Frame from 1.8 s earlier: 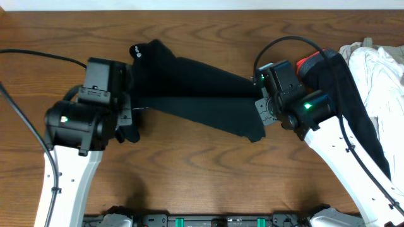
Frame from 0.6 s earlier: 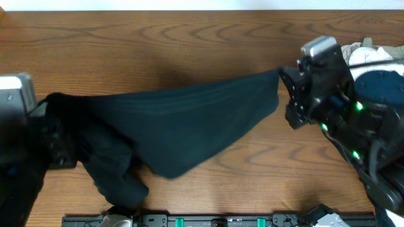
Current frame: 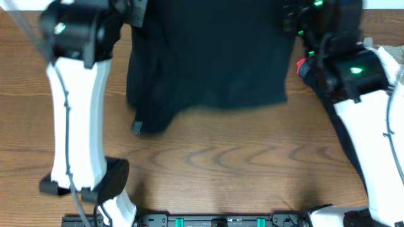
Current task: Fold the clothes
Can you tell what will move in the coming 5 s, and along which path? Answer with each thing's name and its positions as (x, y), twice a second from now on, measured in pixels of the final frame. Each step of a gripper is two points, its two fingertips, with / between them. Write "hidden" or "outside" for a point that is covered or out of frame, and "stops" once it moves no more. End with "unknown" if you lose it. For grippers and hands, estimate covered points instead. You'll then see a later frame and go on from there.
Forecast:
black t-shirt: (205, 54) (198, 63) (190, 73) (189, 74) (189, 74) (191, 74) (198, 86) (198, 86) (205, 92) (210, 97) (210, 99)
robot's left gripper: outside (114, 39)/(116, 40) (105, 41)/(120, 48) (76, 46)/(99, 48) (56, 56)/(82, 56) (57, 56)/(83, 55) (58, 56)/(84, 55) (86, 68)/(111, 67) (119, 99)/(139, 98) (159, 140)/(175, 140) (178, 161)/(180, 161)
robot's right gripper: outside (290, 47)/(293, 46) (277, 61)/(288, 57) (250, 99)/(264, 96) (237, 120)/(250, 117) (252, 122)/(252, 122) (280, 121)/(284, 120) (265, 114)/(279, 117) (283, 129)/(283, 129) (302, 130)/(302, 130) (302, 130)/(302, 130)

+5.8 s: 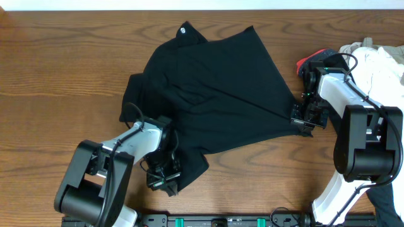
robot's left gripper: (178, 195)/(178, 195) (178, 193)/(179, 192) (132, 124)/(138, 122) (125, 115)/(137, 110) (129, 113)/(129, 113) (103, 121)/(105, 120) (129, 119)/(138, 114) (136, 117)/(137, 117) (127, 126)/(137, 118) (135, 136)/(137, 134) (116, 132)/(117, 132)
robot's right gripper: (302, 130)/(302, 130) (306, 118)/(307, 119) (283, 93)/(290, 96) (251, 104)/(263, 104) (252, 103)/(263, 103) (255, 110)/(263, 110) (248, 103)/(261, 102) (250, 104)/(263, 103) (264, 102)/(277, 102) (265, 103)/(277, 103) (265, 101)/(274, 101)

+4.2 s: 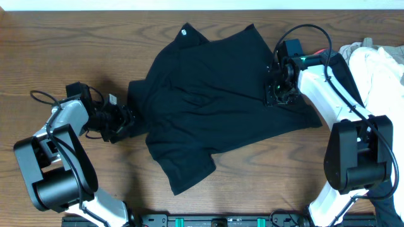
black t-shirt: (213, 103) (213, 103) (211, 104) (211, 104) (211, 100) (211, 99) (211, 99) (218, 105) (226, 112) (230, 115) (230, 115)
robot's left gripper: (131, 133)/(143, 121) (132, 135)/(132, 135) (113, 132)/(113, 132) (113, 132)/(113, 132) (113, 131)/(113, 131) (111, 129)/(116, 124) (116, 104)/(120, 102) (112, 96)/(117, 95) (106, 91)/(115, 89) (141, 68)/(150, 67) (159, 59)/(167, 59)
robot's right gripper: (265, 103)/(277, 103) (265, 103)/(278, 103) (264, 87)/(267, 87) (258, 72)/(259, 72) (269, 54)/(269, 54) (270, 51)/(281, 55) (285, 93)/(290, 94) (289, 114)/(289, 114) (313, 148)/(314, 148) (292, 85)/(306, 90) (275, 90)/(288, 94)

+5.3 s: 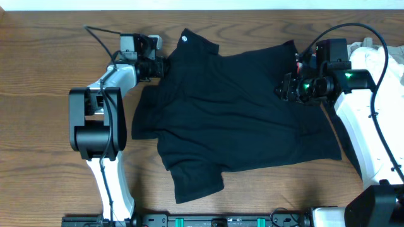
black t-shirt: (230, 115) (224, 112) (219, 110) stops
robot's left gripper: (163, 64)/(170, 65) (153, 62)/(154, 62) (122, 64)/(142, 65) (105, 49)/(121, 49) (118, 99)/(132, 96) (160, 146)/(160, 146) (150, 169)/(150, 169) (141, 168)/(142, 168) (147, 155)/(148, 154) (143, 164)/(143, 164) (129, 166)/(129, 165)
robot's right gripper: (275, 90)/(288, 94) (275, 91)/(287, 94) (275, 91)/(291, 95) (275, 104)/(292, 107) (275, 98)/(294, 103) (275, 99)/(294, 103) (276, 100)/(294, 105) (275, 79)/(281, 80) (270, 83)/(270, 83) (269, 83)/(270, 83) (265, 79)/(271, 79)

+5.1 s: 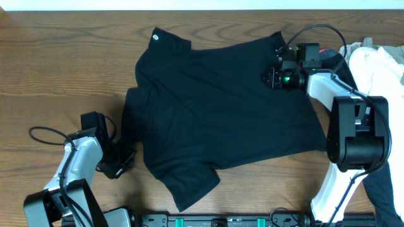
black t-shirt: (218, 111) (218, 111) (216, 111) (214, 111) (213, 112) (212, 112) (208, 110) (201, 105) stops
robot's left gripper: (133, 164)/(133, 163) (147, 145)/(149, 144) (148, 150)/(149, 150) (135, 161)/(136, 161) (126, 134)/(128, 133) (143, 102)/(143, 102) (135, 94)/(135, 94) (117, 80)/(123, 80) (81, 82)/(115, 77) (67, 100)/(107, 91) (67, 100)/(107, 91)
robot's right gripper: (262, 77)/(269, 78) (268, 78)/(275, 80) (268, 80)/(276, 81) (269, 75)/(279, 76) (268, 69)/(283, 72) (266, 81)/(280, 84) (265, 83)/(277, 86) (266, 86)/(281, 90) (264, 91)/(289, 96) (271, 77)/(299, 76) (271, 77)/(300, 76)

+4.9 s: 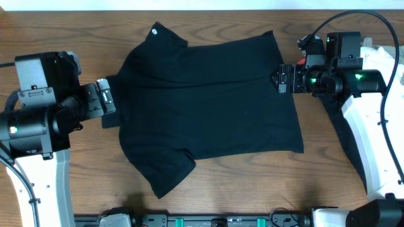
robot's left gripper: (67, 100)/(107, 91) (67, 100)/(107, 91) (67, 100)/(107, 91) (67, 100)/(107, 91) (68, 101)/(107, 91) (68, 101)/(107, 91) (68, 101)/(107, 91) (68, 101)/(107, 91) (79, 106)/(116, 95) (117, 164)/(136, 151) (142, 191)/(153, 178)
robot's right gripper: (271, 77)/(300, 76) (271, 79)/(300, 78) (271, 79)/(300, 78) (271, 80)/(300, 79) (271, 80)/(300, 80) (271, 80)/(300, 80) (271, 80)/(300, 80) (271, 80)/(300, 80) (275, 91)/(305, 91) (280, 100)/(307, 106) (280, 99)/(306, 105)

